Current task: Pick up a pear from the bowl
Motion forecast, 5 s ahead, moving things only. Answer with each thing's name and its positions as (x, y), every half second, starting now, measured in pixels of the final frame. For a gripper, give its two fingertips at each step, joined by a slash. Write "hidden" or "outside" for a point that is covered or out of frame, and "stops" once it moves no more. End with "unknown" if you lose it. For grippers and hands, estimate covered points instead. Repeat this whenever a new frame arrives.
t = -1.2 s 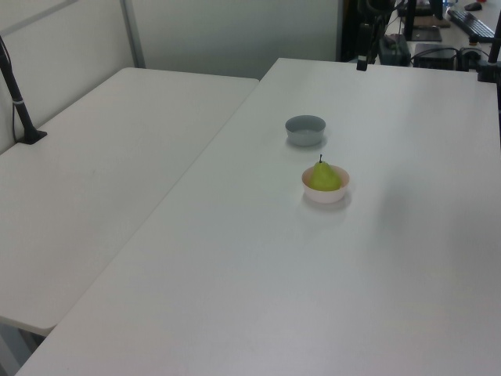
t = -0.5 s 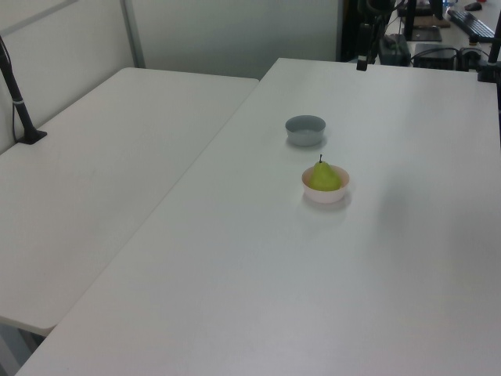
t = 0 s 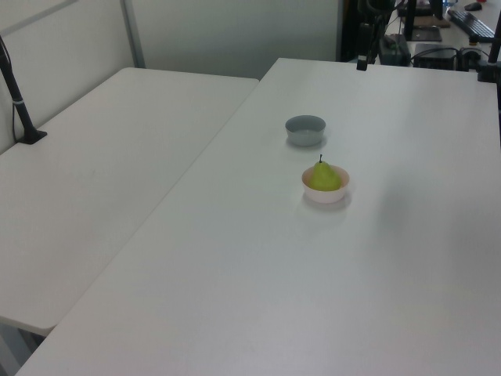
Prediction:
green pear: (324, 178) (324, 178) (324, 178) (324, 178) (324, 178) (324, 178) (322, 177) (321, 175) (322, 162) (335, 124) (356, 84)
gripper: (372, 57)/(362, 70) (368, 62)/(364, 76) (351, 90)/(351, 106) (330, 132)/(330, 150) (325, 152)/(326, 171) (326, 166)/(327, 186) (323, 172)/(324, 188) (322, 173)/(323, 187) (321, 157)/(322, 171) (334, 120)/(334, 134) (359, 77)/(357, 89)

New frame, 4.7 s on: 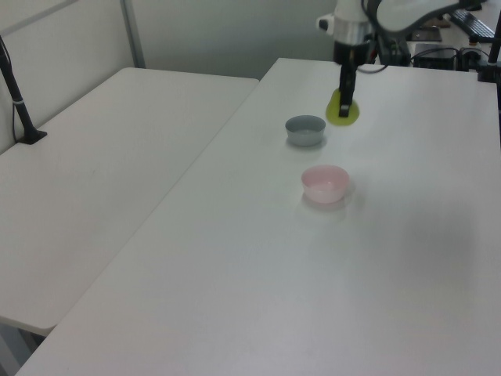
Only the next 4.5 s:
green pear: (342, 108) (362, 76) (369, 82) (373, 91) (368, 108) (366, 114) stops
gripper: (343, 104)/(343, 117) (364, 71)/(362, 83) (378, 68)/(378, 79) (373, 89)/(373, 100) (370, 105)/(370, 116) (369, 108)/(368, 121) (369, 91)/(366, 106) (389, 49)/(384, 63) (396, 38)/(390, 50) (372, 51)/(367, 63)

